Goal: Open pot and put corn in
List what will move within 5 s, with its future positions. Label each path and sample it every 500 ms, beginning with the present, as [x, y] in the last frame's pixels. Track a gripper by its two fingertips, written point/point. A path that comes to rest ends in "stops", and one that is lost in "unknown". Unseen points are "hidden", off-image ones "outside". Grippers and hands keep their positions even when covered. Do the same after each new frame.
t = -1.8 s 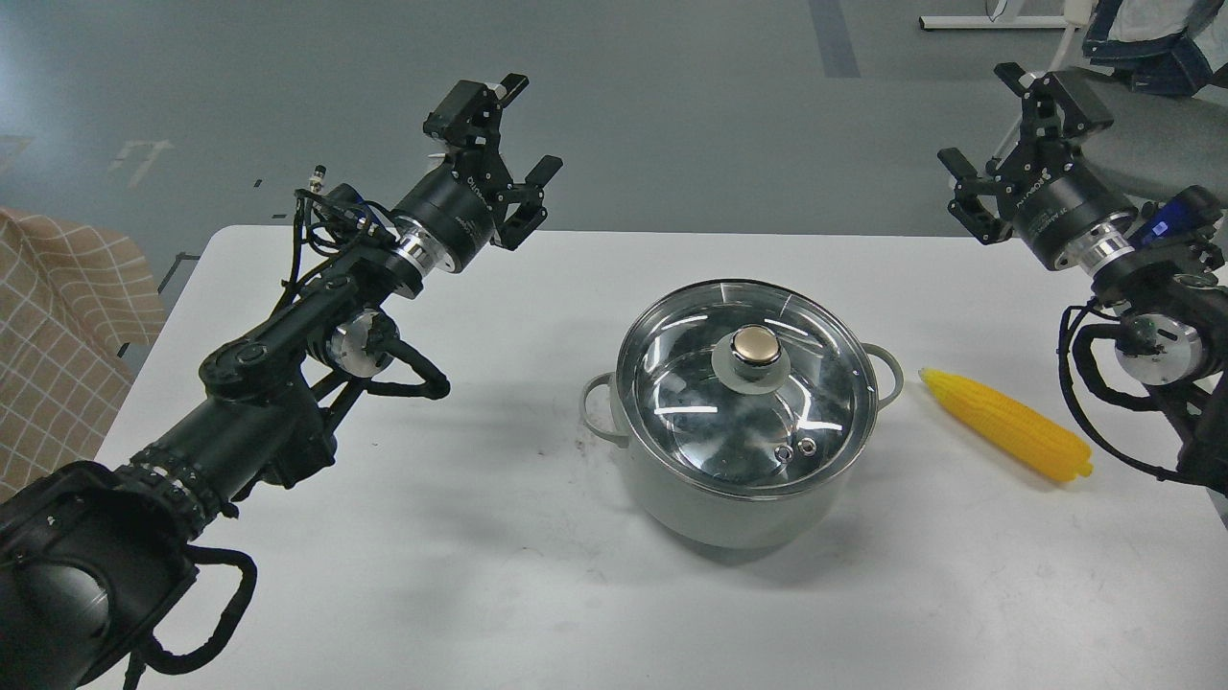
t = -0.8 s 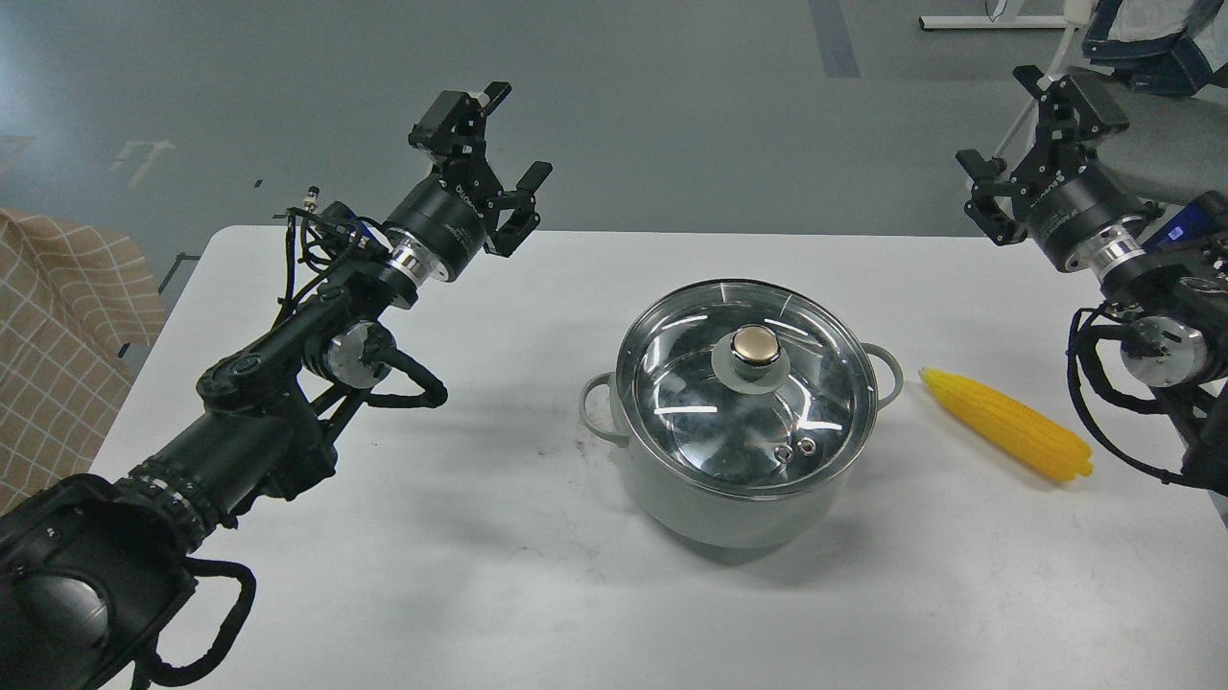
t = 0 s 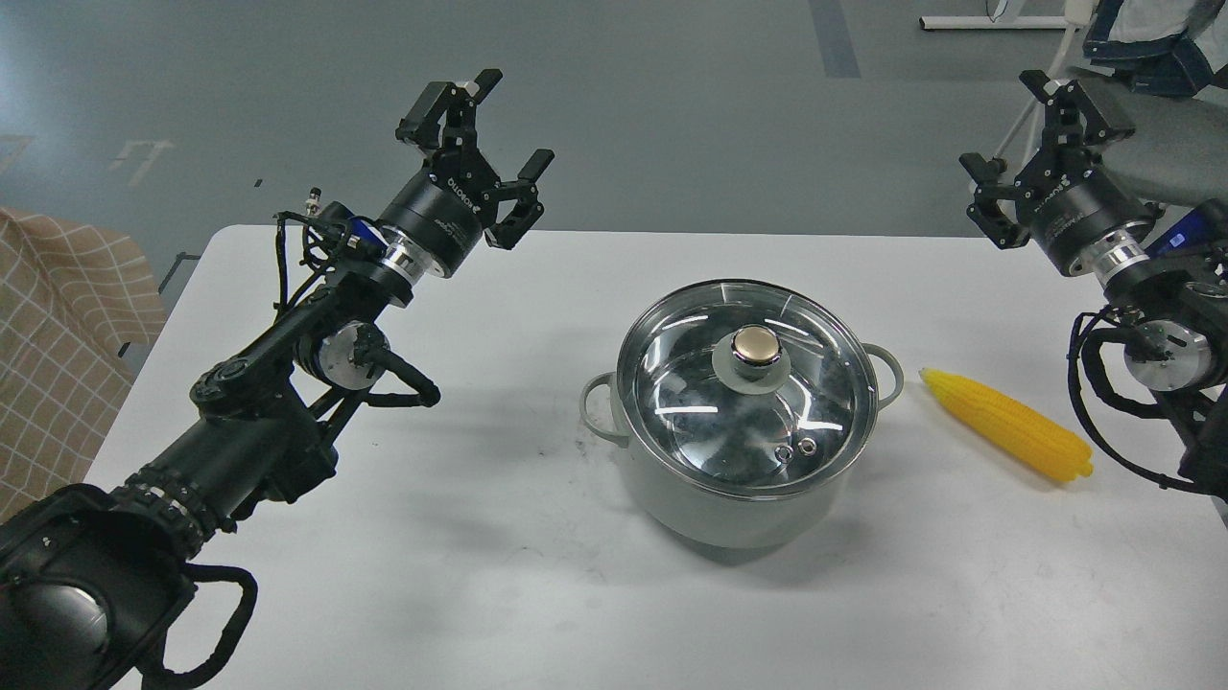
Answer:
glass pot lid: [744, 383] [744, 383] [744, 383] [744, 383] [744, 383] [744, 383] [698, 306] [608, 228] [427, 334] [346, 408] [353, 424]
robot's left gripper: [493, 77]/[545, 150] [507, 75]/[558, 149] [649, 46]/[649, 115] [830, 250]/[776, 184] [811, 350]/[770, 276] [785, 382]/[754, 327] [781, 332]/[779, 329] [617, 175]/[613, 169] [407, 315]/[402, 309] [343, 405]/[337, 400] [364, 407]/[352, 399]
robot's right gripper: [1021, 83]/[965, 159] [1021, 84]/[965, 161] [1040, 95]/[983, 171] [1067, 107]/[1009, 182] [1075, 135]/[1017, 209] [1071, 142]/[1013, 215] [1063, 147]/[1006, 220] stops

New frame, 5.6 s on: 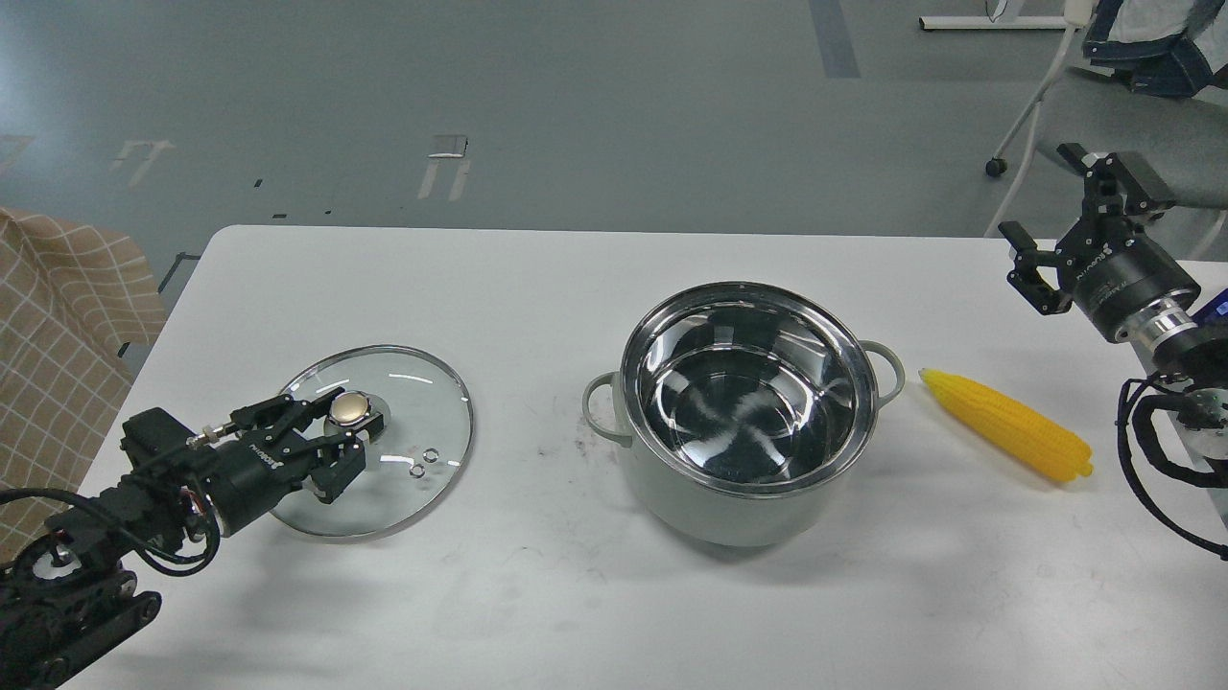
yellow corn cob: [1007, 426] [1007, 426] [1007, 426] [1007, 426] [1007, 426] [1008, 402] [1011, 357] [911, 279] [823, 312] [779, 355] [750, 386]
robot's left gripper: [383, 426]/[339, 398] [375, 339]/[320, 312] outside outside outside outside outside/[393, 7] outside/[388, 2] outside outside/[386, 0] outside/[376, 0]
robot's right gripper: [1059, 155]/[1003, 227] [1064, 151]/[1009, 224] [1095, 101]/[1089, 172] [1047, 293]/[1116, 287] [1004, 421]/[1062, 377] [982, 446]/[1009, 420] [993, 385]/[997, 381] [885, 254]/[890, 247] [776, 362]/[782, 346] [755, 396]/[770, 359] [746, 410]/[771, 349]

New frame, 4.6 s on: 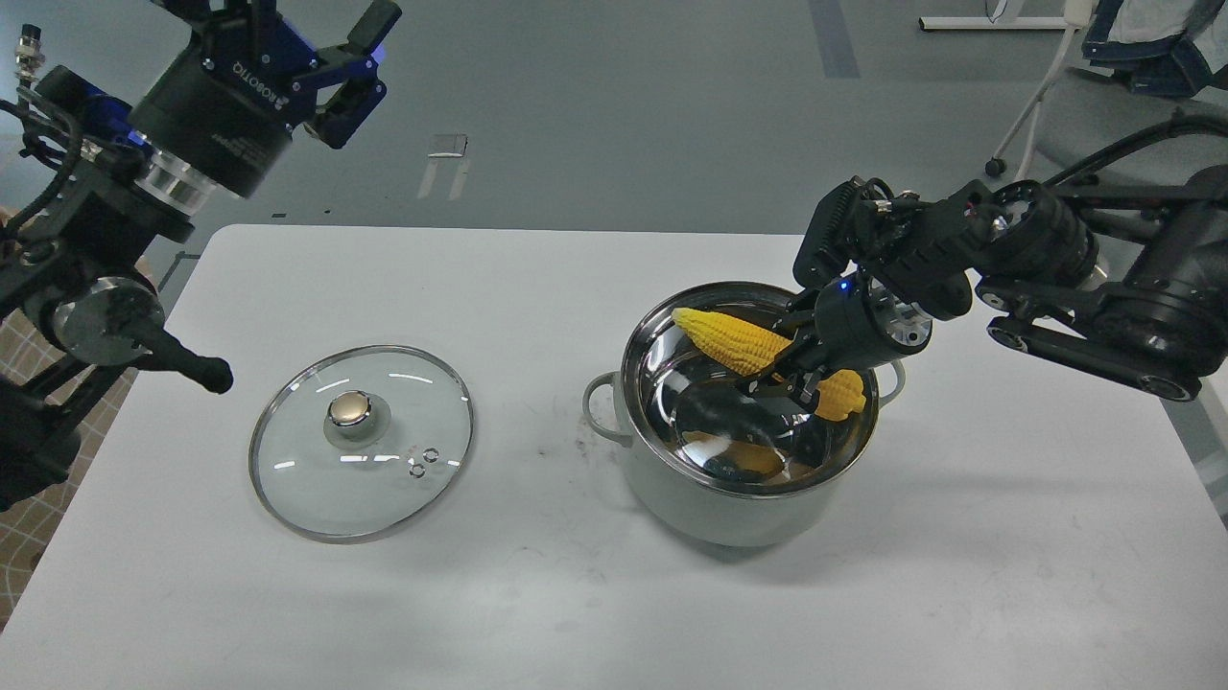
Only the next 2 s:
yellow corn cob: [769, 364] [745, 393] stops
robot's left gripper: outside/[383, 0] outside outside outside/[357, 27] [388, 64]/[445, 141]
robot's right gripper: [750, 398]/[766, 360] [745, 410]/[771, 348] [704, 187]/[758, 157] outside [1014, 4]/[964, 91]

